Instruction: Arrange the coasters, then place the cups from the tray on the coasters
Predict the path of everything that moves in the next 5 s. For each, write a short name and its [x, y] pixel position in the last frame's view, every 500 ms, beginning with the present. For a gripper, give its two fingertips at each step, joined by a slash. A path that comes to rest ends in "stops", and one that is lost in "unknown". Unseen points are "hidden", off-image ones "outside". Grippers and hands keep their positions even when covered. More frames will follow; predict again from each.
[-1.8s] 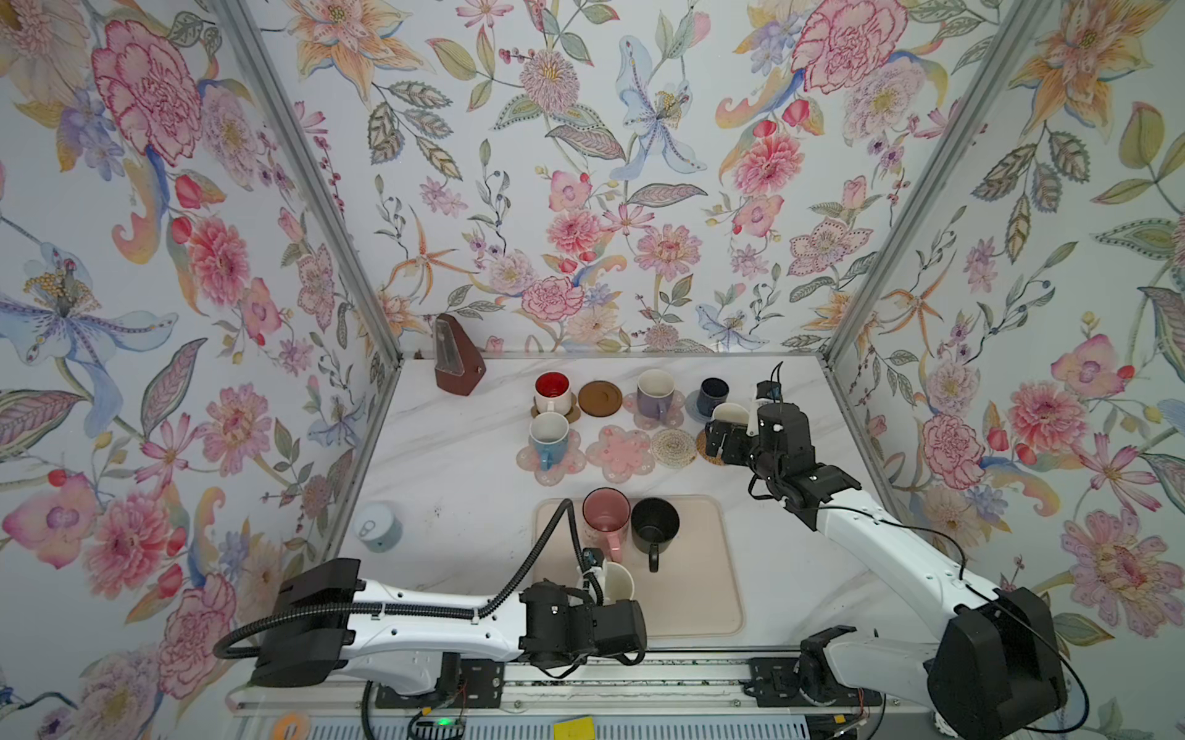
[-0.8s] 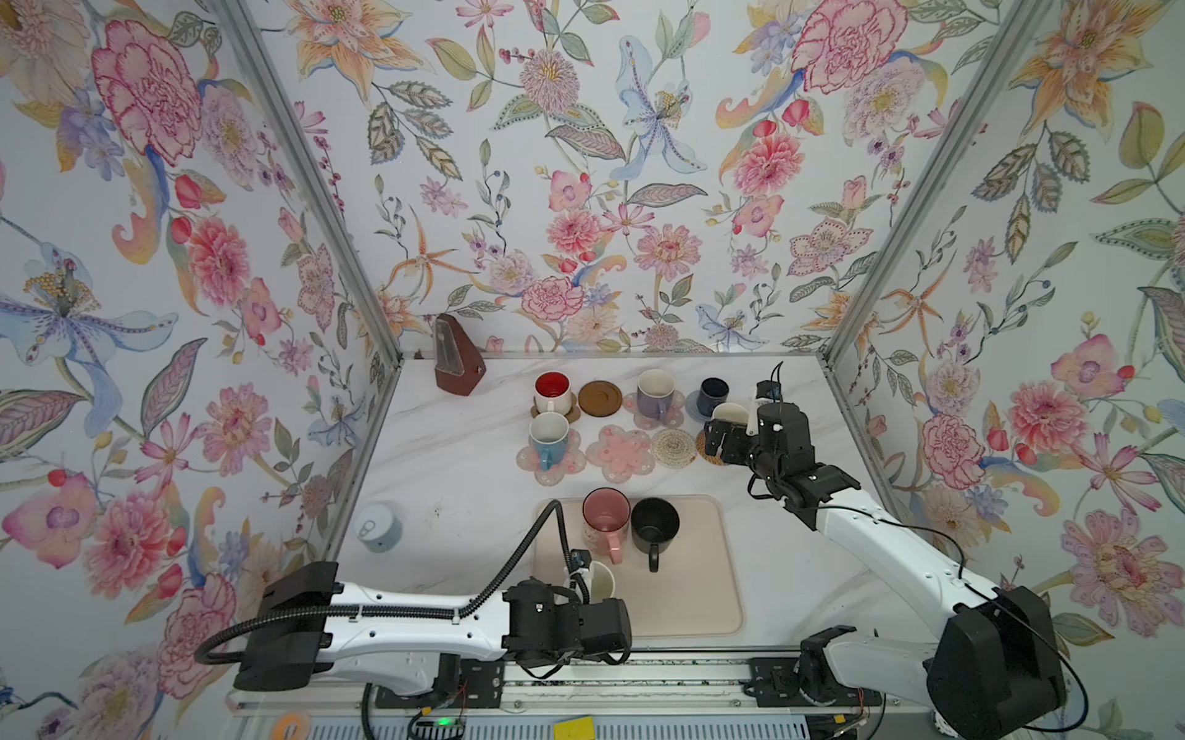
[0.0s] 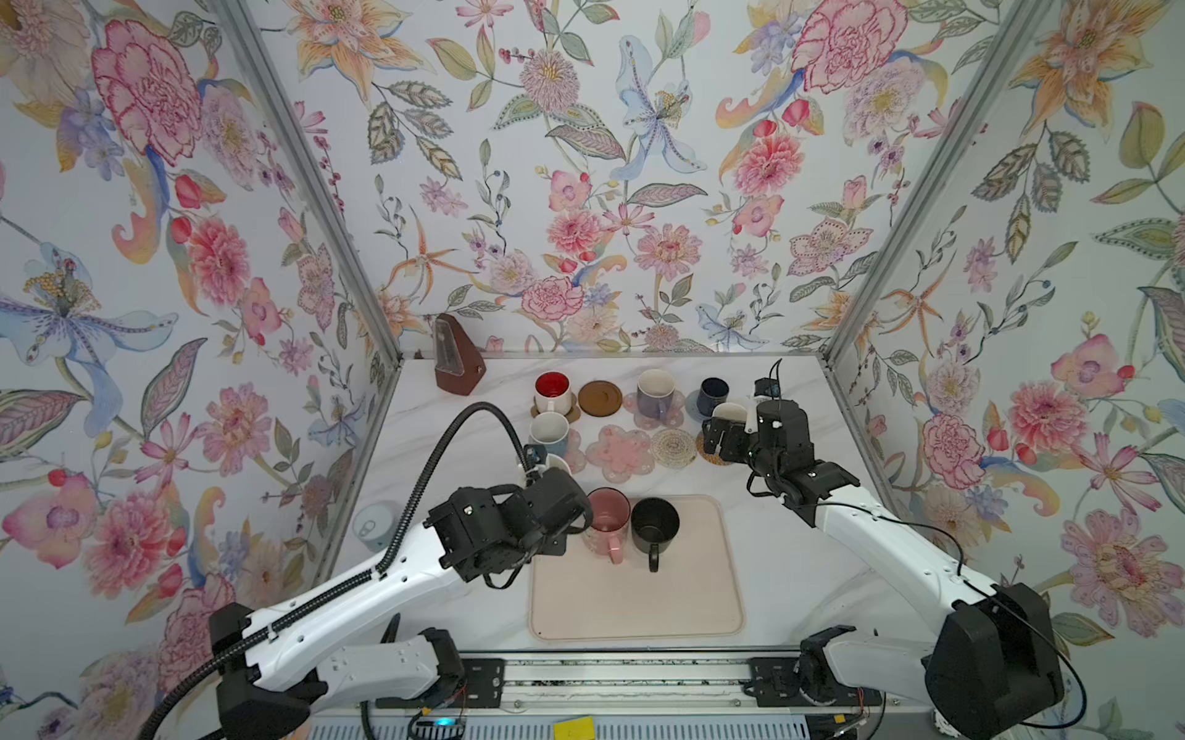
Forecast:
light green mug: [552, 479] [591, 396] hidden hidden hidden hidden hidden hidden hidden [602, 379] [602, 379]
left gripper: [556, 503]/[565, 511] [590, 415]/[599, 419] [600, 394]/[609, 398] [600, 394]/[609, 398] [599, 395]/[609, 398] [598, 396]/[608, 399] [598, 396]/[607, 400] [598, 396]/[607, 400] [596, 395]/[611, 400] [593, 369]/[614, 373] [543, 368]/[573, 370]

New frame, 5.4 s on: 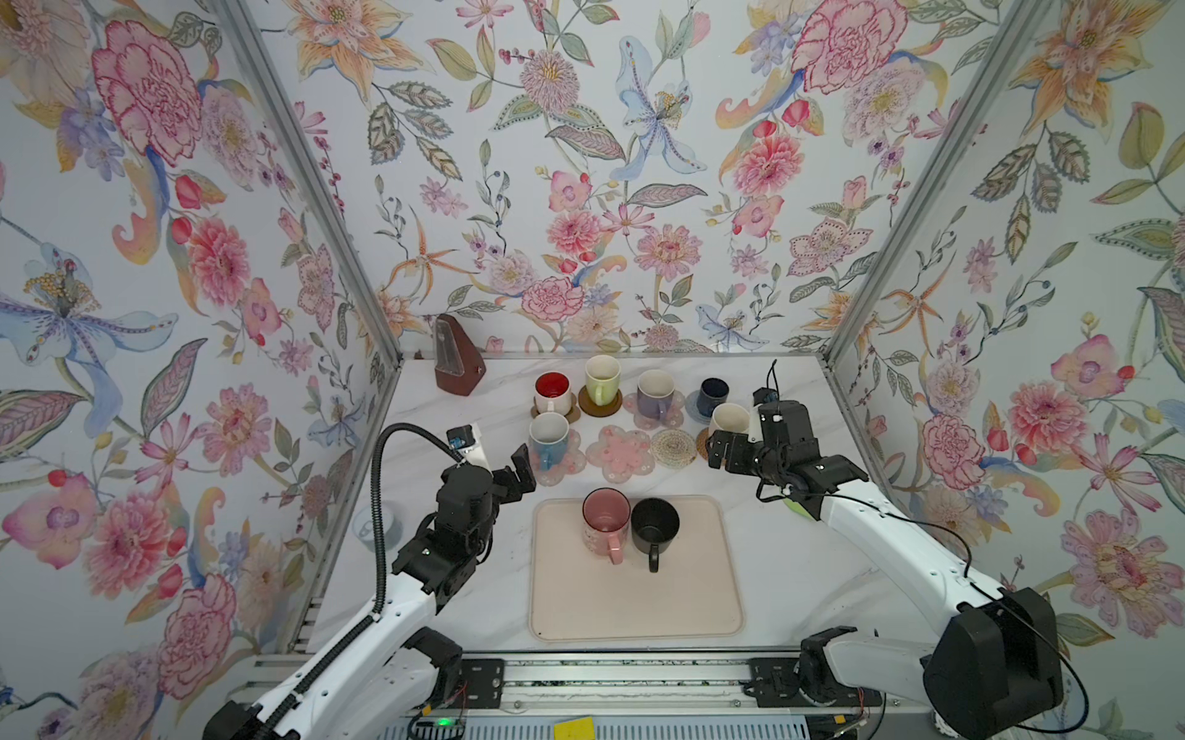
black mug: [654, 527] [654, 527] [654, 527] [654, 527] [657, 527] [656, 527] [659, 526] [675, 508] [681, 472] [679, 445] [678, 438]
left gripper: [485, 451]/[524, 446] [481, 449]/[522, 442] [478, 448]/[520, 442] [476, 448]/[518, 442] [474, 448]/[517, 441] [474, 448]/[515, 440] [474, 448]/[515, 442] [473, 449]/[514, 443] [467, 452]/[508, 445] [458, 456]/[502, 448] [453, 458]/[497, 451]
right gripper: [709, 459]/[717, 433] [680, 506]/[686, 480] [658, 543]/[672, 522] [646, 566]/[663, 548] [654, 565]/[664, 552] [655, 563]/[663, 555] [662, 561]/[669, 554] [676, 542]/[683, 535] [677, 501]/[684, 496] [675, 471]/[682, 465] [675, 463]/[682, 458]

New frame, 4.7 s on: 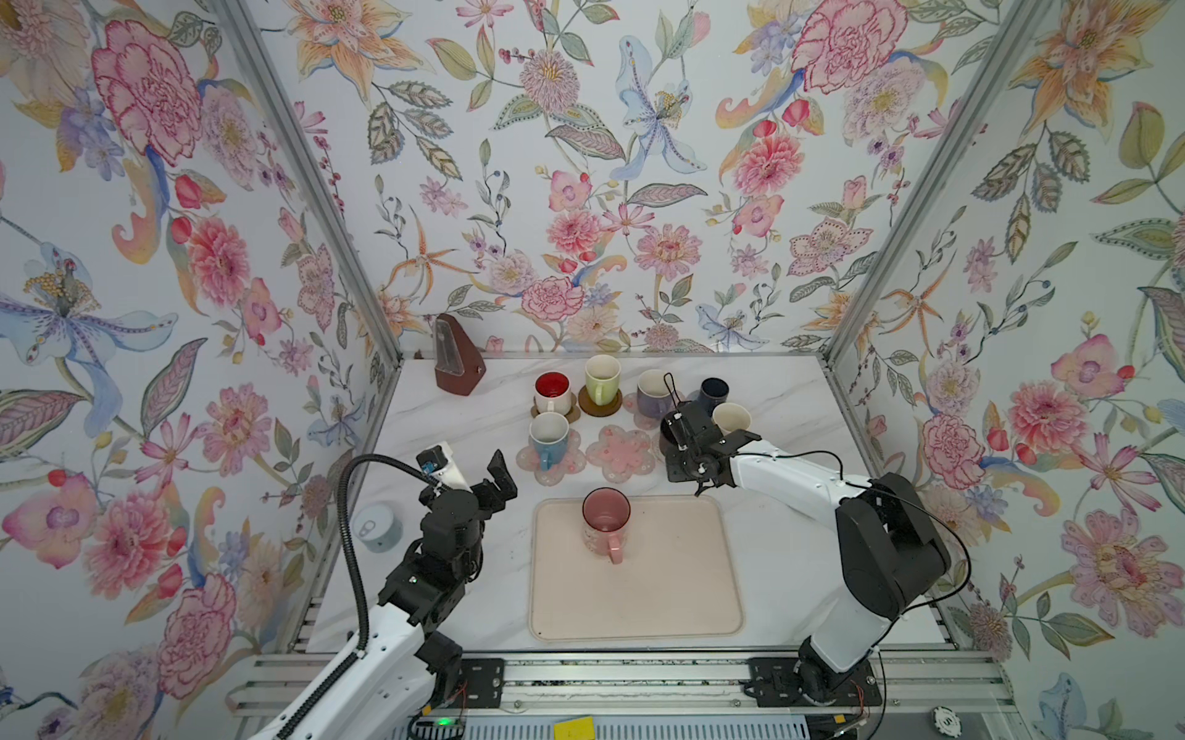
left gripper: [456, 457]/[500, 450] [452, 459]/[496, 451] [452, 459]/[496, 451] [452, 461]/[496, 454] [452, 461]/[496, 455] [452, 462]/[496, 457] [452, 462]/[496, 457] [455, 461]/[500, 455] [476, 466]/[517, 464] [519, 485]/[552, 488] [566, 518]/[592, 525]
right gripper: [676, 464]/[683, 459] [674, 462]/[681, 457] [679, 455]/[687, 450] [677, 453]/[685, 448] [676, 454]/[683, 448] [676, 455]/[683, 449] [667, 453]/[685, 438] [699, 455]/[707, 431] [707, 453]/[713, 429] stops

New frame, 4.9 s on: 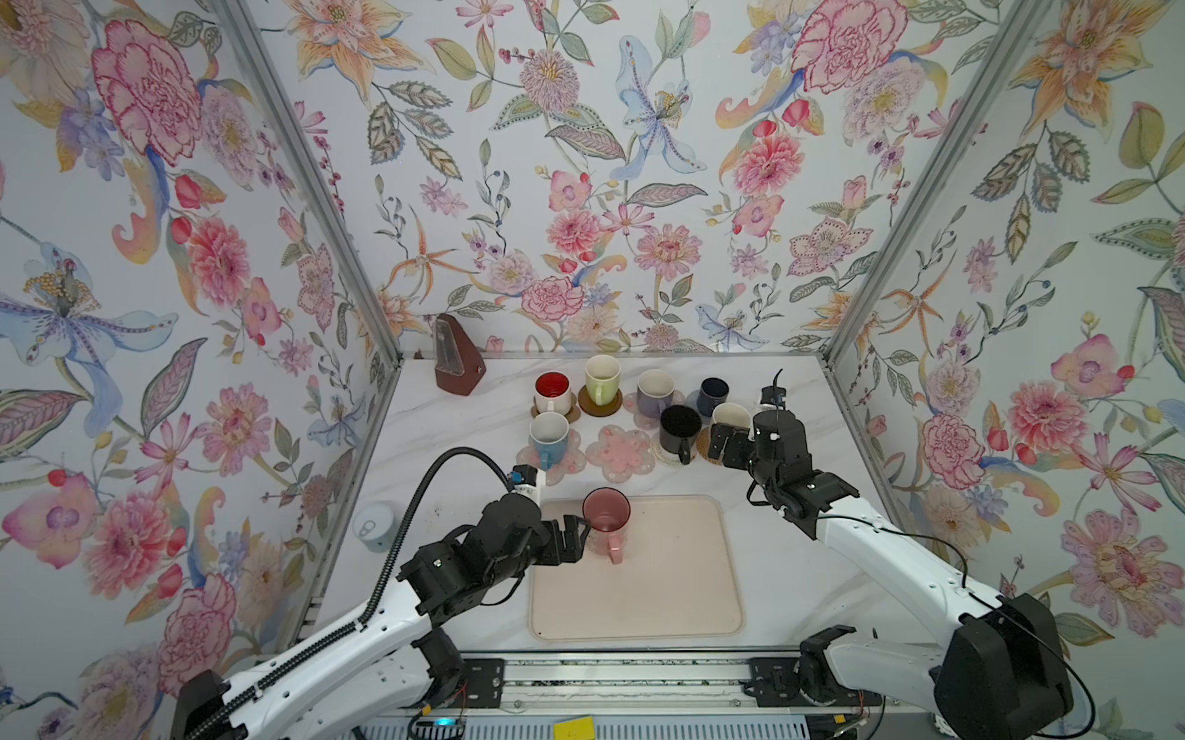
pink mug: [605, 522] [605, 522] [605, 522] hidden hidden hidden hidden hidden [604, 464] [614, 445] [618, 439]
left gripper: [561, 514]/[587, 522] [600, 539]/[624, 548] [607, 545]/[630, 553] [609, 547]/[622, 553] [608, 548]/[618, 553] [605, 548]/[615, 553] [604, 548]/[613, 553] [599, 548]/[608, 553] [598, 505]/[607, 510] [607, 470]/[616, 474] [611, 462]/[620, 466]

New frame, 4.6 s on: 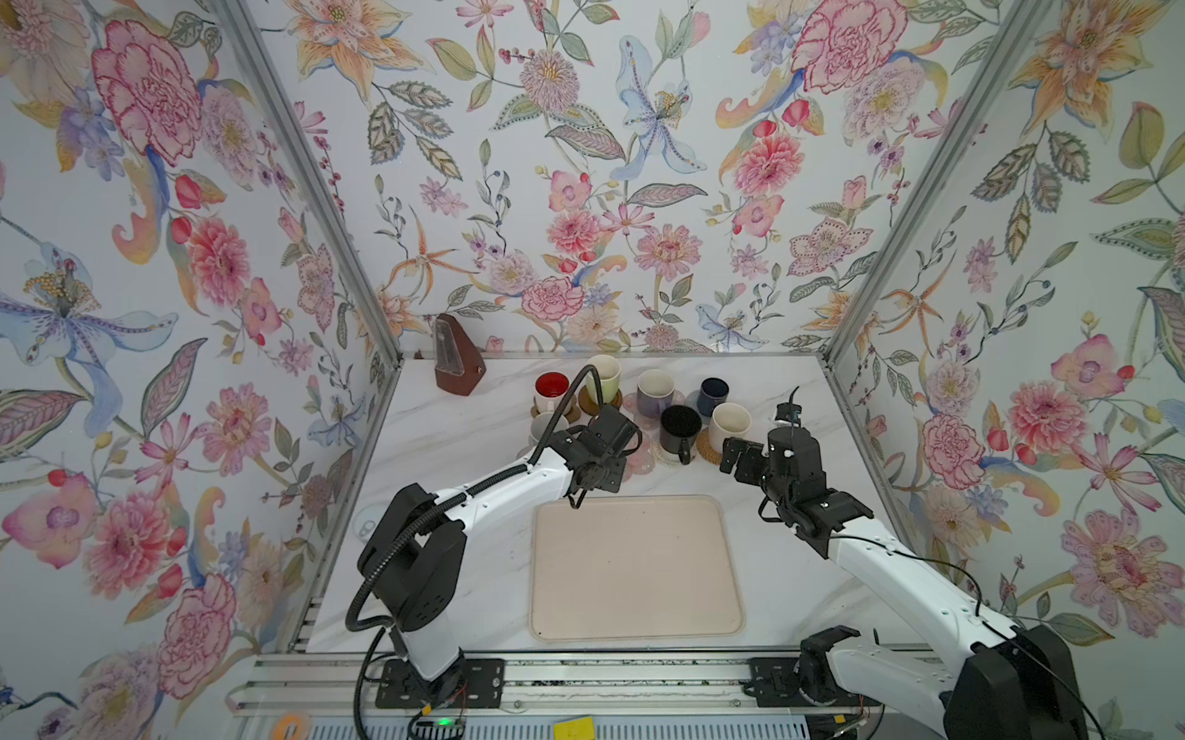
left gripper: [609, 464]/[618, 468] [611, 462]/[620, 466] [613, 459]/[622, 463] [615, 457]/[624, 461] [615, 457]/[624, 461] [614, 456]/[626, 460] [609, 450]/[637, 457] [607, 446]/[644, 453] [604, 427]/[635, 435] [528, 447]/[566, 446] [453, 467]/[497, 457]
right gripper: [722, 464]/[729, 440] [723, 465]/[731, 441] [725, 466]/[732, 442] [726, 466]/[733, 442] [726, 466]/[734, 442] [728, 466]/[735, 440] [728, 466]/[735, 440] [726, 466]/[733, 442] [729, 466]/[739, 440] [745, 466]/[770, 454] [760, 466]/[801, 467]

